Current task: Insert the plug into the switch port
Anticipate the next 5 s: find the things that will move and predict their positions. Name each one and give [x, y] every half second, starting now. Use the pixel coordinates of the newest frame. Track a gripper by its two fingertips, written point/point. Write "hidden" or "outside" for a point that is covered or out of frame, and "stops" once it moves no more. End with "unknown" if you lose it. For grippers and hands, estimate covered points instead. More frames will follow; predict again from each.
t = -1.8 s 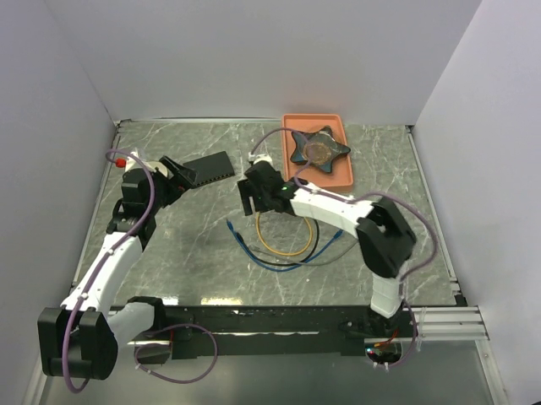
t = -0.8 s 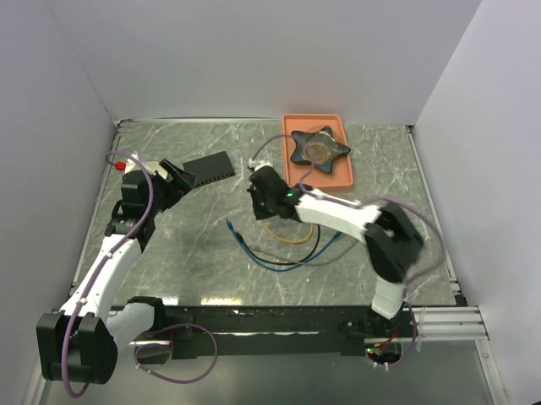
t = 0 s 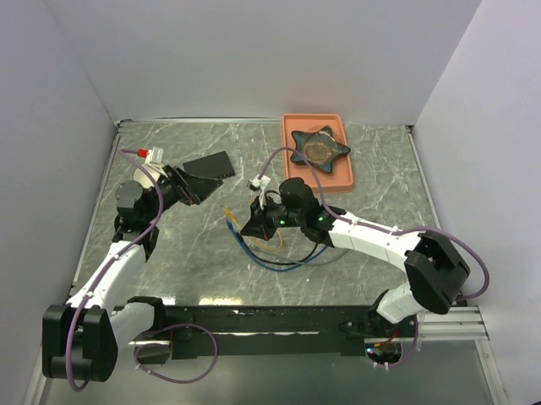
yellow network cable: [256, 230] [258, 223] [258, 218] [255, 222] [258, 224] [257, 220] [256, 217] [257, 218] [257, 219] [255, 221] [255, 225]
robot's left gripper: [211, 178]/[221, 180] [221, 182]/[229, 187] [222, 179]/[230, 187] [226, 182]/[231, 196] [245, 189]/[247, 196] [254, 187]/[254, 187] [249, 170]/[250, 170] [246, 170]/[247, 170] [246, 168]/[247, 168] [247, 170]/[248, 170] [233, 170]/[247, 166]
robot's right gripper: [242, 231]/[242, 231] [242, 224]/[242, 224] [250, 219]/[250, 219] [253, 222]/[253, 222] [254, 224]/[254, 224] [253, 223]/[259, 208] [237, 205]/[258, 185] [238, 194]/[254, 183] [240, 190]/[256, 180] [242, 185]/[245, 183] [243, 184]/[245, 183]

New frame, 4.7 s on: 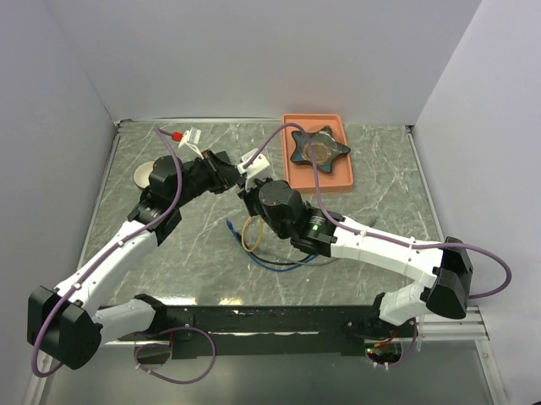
yellow network cable: [253, 223] [256, 226] [277, 239] [275, 259] [275, 257] [280, 249] [284, 236] [283, 233] [282, 234] stops
robot's left gripper: [247, 170]/[248, 170] [225, 166]/[240, 162] [236, 172]/[249, 181] [253, 193]/[255, 209] [267, 202]/[268, 208] [274, 199]/[274, 199] [265, 171]/[265, 171] stops
robot's right gripper: [242, 185]/[245, 183] [250, 183]/[252, 181] [265, 202]/[266, 200] [268, 217]/[268, 215] [267, 214]/[267, 212] [268, 213]/[268, 197] [276, 192]/[293, 173] [259, 192]/[280, 175] [260, 191]/[274, 179] [263, 183]/[268, 179] [261, 183]/[267, 179]

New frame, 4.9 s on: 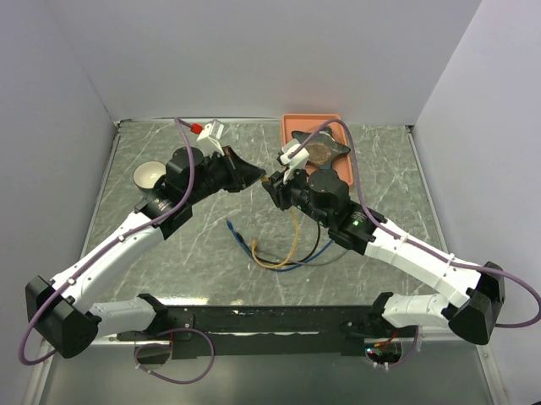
yellow network cable: [279, 235] [276, 236] [272, 238] [286, 237] [293, 250] [293, 269] [296, 275] [295, 279] [292, 283] [289, 287] [288, 288]
black network switch: hidden hidden [209, 170] [209, 170] [209, 170] [209, 170] [208, 170] [207, 172] [209, 177] stops
robot's left gripper: [263, 171]/[264, 171] [264, 171]/[264, 171] [246, 170]/[267, 167] [216, 166]/[242, 159] [214, 172]/[243, 166] [212, 142]/[238, 138] [201, 157]/[225, 154] [202, 165]/[224, 162] [203, 176]/[224, 170] [204, 189]/[227, 184] [202, 169]/[226, 164]
robot's right gripper: [262, 183]/[268, 179] [261, 183]/[264, 181] [261, 182]/[264, 180] [304, 173]/[307, 171] [282, 191]/[284, 188] [282, 209]/[283, 207] [285, 216]/[286, 214] [282, 220]/[283, 217] [274, 227]/[275, 225] [271, 232]/[272, 229] [270, 232]/[271, 230]

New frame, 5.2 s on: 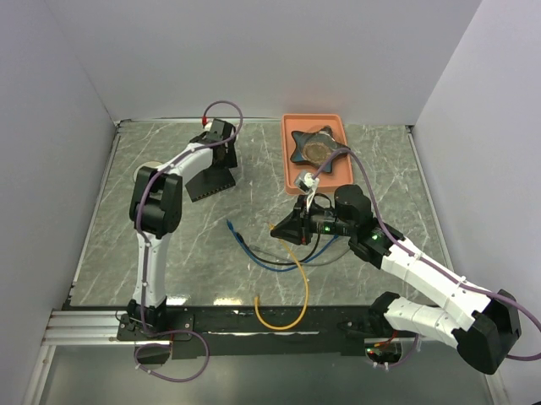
yellow network cable: [287, 289] [287, 289] [284, 294] [284, 295] [283, 295] [282, 294] [282, 298] [279, 299] [272, 303] stops
black network switch: [210, 181] [210, 181] [210, 181] [210, 181] [209, 182] [206, 193] [200, 215] [188, 225] [181, 231] stops
robot's left gripper: [204, 170]/[227, 167] [203, 170]/[226, 167] [199, 183]/[222, 178] [201, 176]/[224, 172] [207, 165]/[226, 163] [206, 176]/[222, 174] [199, 197]/[218, 194] [181, 207]/[204, 200] [166, 214]/[190, 203] [147, 222]/[171, 207] [142, 239]/[164, 221]
robot's right gripper: [271, 232]/[272, 230] [269, 235]/[271, 232] [265, 240]/[266, 237] [263, 241]/[264, 239] [264, 242]/[265, 239] [262, 241]/[264, 238] [260, 244]/[262, 242] [257, 247]/[258, 245] [248, 254]/[249, 251] [245, 256]/[246, 254] [245, 257]/[246, 254]

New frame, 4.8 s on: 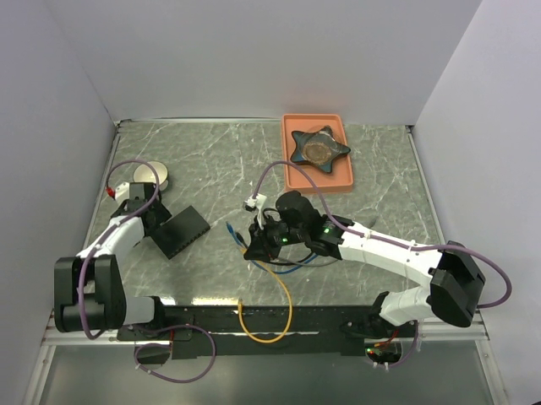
yellow network cable: [269, 305] [269, 305] [260, 302] [248, 298] [238, 300] [232, 301] [230, 292] [231, 288] [234, 287] [236, 289] [235, 293]
black network switch: [180, 232] [188, 231] [209, 228] [216, 227] stops
blue network cable: [281, 254] [281, 254] [286, 252] [289, 250] stops
robot's left gripper: [137, 237]/[159, 219] [153, 233]/[174, 216] [186, 223]/[203, 207] [181, 222]/[201, 206] [182, 214]/[202, 201] [199, 210]/[219, 200] [202, 215]/[221, 205] [200, 222]/[220, 211] [201, 218]/[220, 208] [197, 215]/[214, 204] [199, 214]/[216, 203]
robot's right gripper: [244, 257]/[246, 254] [246, 257]/[247, 254] [237, 255]/[238, 253] [232, 254]/[234, 252] [225, 261]/[227, 259] [226, 260]/[228, 258] [232, 250]/[234, 248] [235, 248]/[237, 246] [235, 250]/[237, 248] [233, 254]/[235, 251] [232, 257]/[234, 255]

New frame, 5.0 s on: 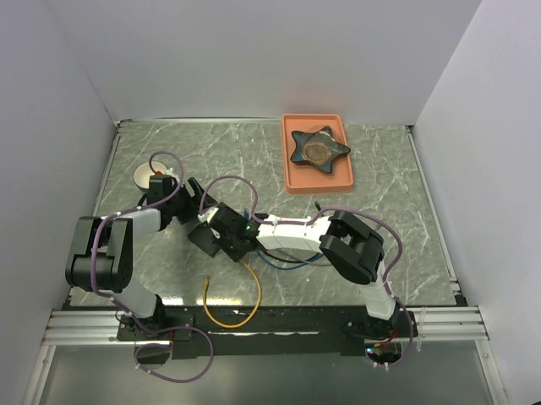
yellow network cable: [235, 293] [232, 293] [231, 292] [230, 292] [226, 290] stops
robot's right gripper: [232, 257]/[234, 255] [228, 256]/[230, 253] [228, 254]/[230, 252] [228, 254]/[230, 252] [226, 250]/[228, 248] stops

